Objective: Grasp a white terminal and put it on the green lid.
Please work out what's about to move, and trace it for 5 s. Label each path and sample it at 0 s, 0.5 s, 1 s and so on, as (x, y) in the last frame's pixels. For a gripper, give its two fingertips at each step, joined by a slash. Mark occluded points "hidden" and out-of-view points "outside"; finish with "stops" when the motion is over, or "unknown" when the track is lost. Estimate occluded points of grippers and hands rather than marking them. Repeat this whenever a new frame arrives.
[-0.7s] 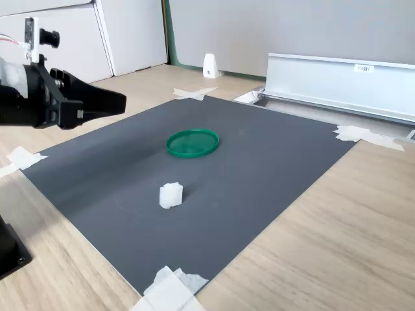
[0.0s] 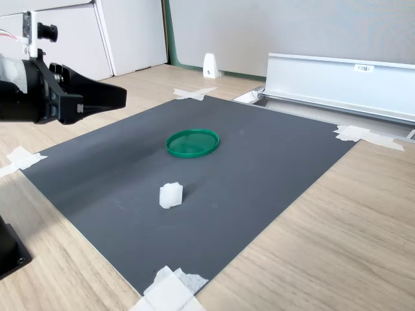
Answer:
white terminal: (171, 195) (171, 195) (171, 195) (171, 195) (171, 195) (171, 195) (171, 195) (171, 195) (171, 195) (171, 195) (172, 186)
gripper: (119, 98)/(119, 98) (119, 98)/(119, 98) (114, 89)/(114, 89) (116, 71)/(116, 71) (103, 98)/(103, 98) (99, 120)/(111, 121) (101, 124)/(140, 131) (130, 147)/(179, 156) (143, 170)/(192, 185) (150, 186)/(197, 204) (164, 196)/(177, 201)

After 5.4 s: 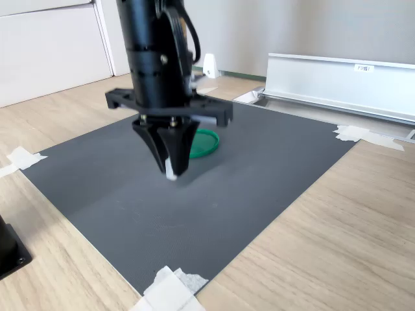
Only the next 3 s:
white terminal: (173, 167) (187, 114) (193, 130) (196, 128) stops
gripper: (172, 172)/(178, 175) (186, 109)/(193, 109) (190, 130)/(197, 131) (179, 126)/(213, 130) (207, 66)/(212, 66) (180, 4)/(180, 4) (123, 30)/(123, 30)

